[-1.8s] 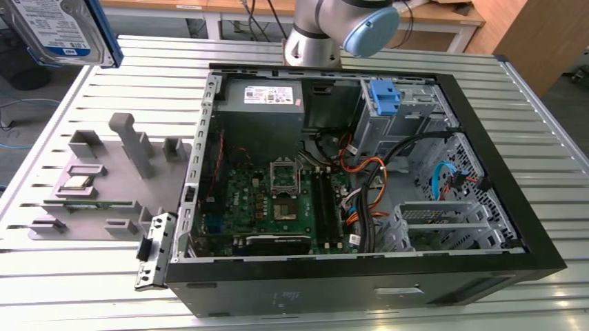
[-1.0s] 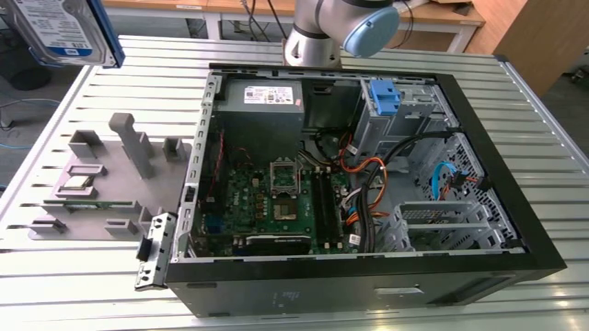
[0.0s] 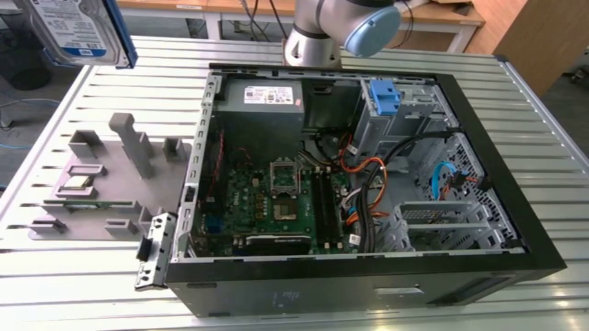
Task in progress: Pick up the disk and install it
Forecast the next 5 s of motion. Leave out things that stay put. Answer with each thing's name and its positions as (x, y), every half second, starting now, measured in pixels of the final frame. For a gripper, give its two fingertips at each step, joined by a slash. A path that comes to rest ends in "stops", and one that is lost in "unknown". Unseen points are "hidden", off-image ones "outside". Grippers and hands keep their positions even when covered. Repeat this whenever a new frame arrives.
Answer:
hard disk in blue caddy: (75, 26) (84, 26) (92, 26) (100, 26) (105, 26) (110, 26) (111, 26) (112, 26) (116, 26) (121, 26) (129, 26)

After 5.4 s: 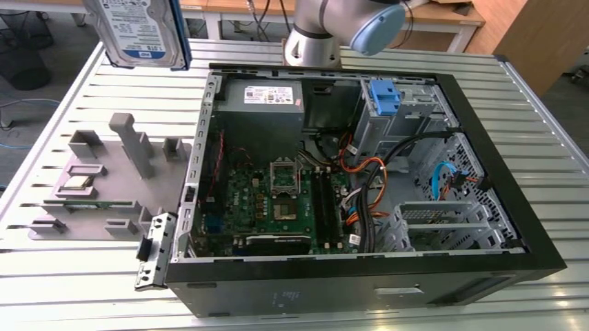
hard disk in blue caddy: (136, 27) (145, 27) (149, 27) (152, 27) (153, 27) (155, 27) (156, 27) stops

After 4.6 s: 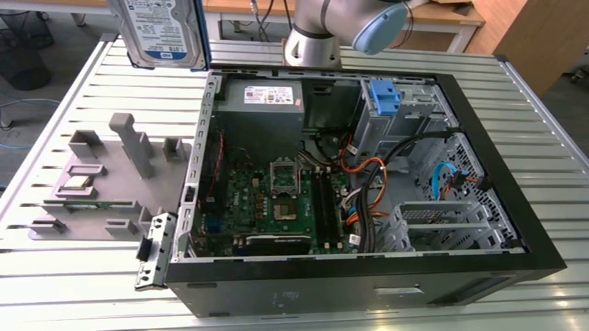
hard disk in blue caddy: (159, 27) (160, 27) (162, 27) (166, 27) (170, 27) (171, 27) (173, 27) (179, 27) (185, 27) (191, 28) (196, 28)

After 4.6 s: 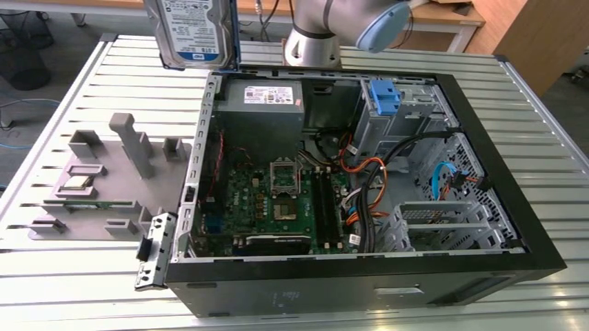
hard disk in blue caddy: (192, 28) (197, 28) (202, 28) (206, 28) (210, 28) (211, 28) (212, 28) (212, 29) stops
gripper: outside outside outside outside outside outside outside outside outside stops

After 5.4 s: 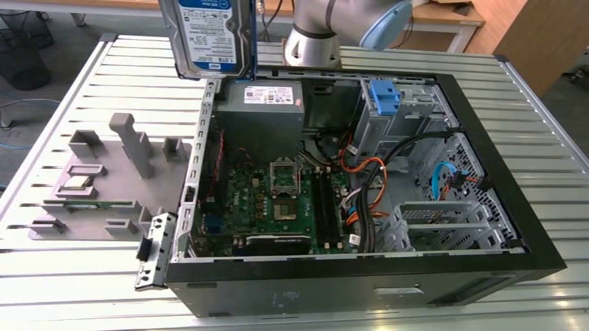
hard disk in blue caddy: (210, 34) (213, 34) (217, 34) (221, 34) (225, 34) (230, 35) (234, 35) (237, 35) (240, 35) (244, 35) (248, 35)
gripper: outside/(196, 2) outside/(199, 2) outside/(204, 2) outside/(209, 2) outside/(215, 2) outside/(220, 2) outside/(224, 1) outside/(227, 2) outside/(231, 2) outside/(235, 2) outside/(239, 1)

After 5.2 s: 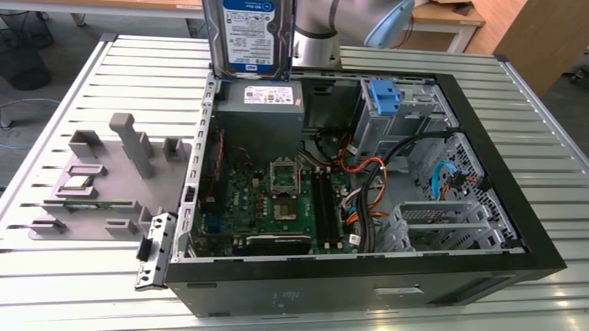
hard disk in blue caddy: (249, 35) (253, 35) (257, 35) (261, 36) (265, 36) (269, 36) (273, 36) (278, 36) (282, 37) (285, 37) (287, 38)
gripper: outside/(241, 2) outside/(245, 2) outside/(249, 2) outside/(253, 2) outside/(257, 2) outside/(261, 1) outside/(266, 1) outside/(271, 1) outside/(276, 1) outside/(283, 1) outside/(286, 1)

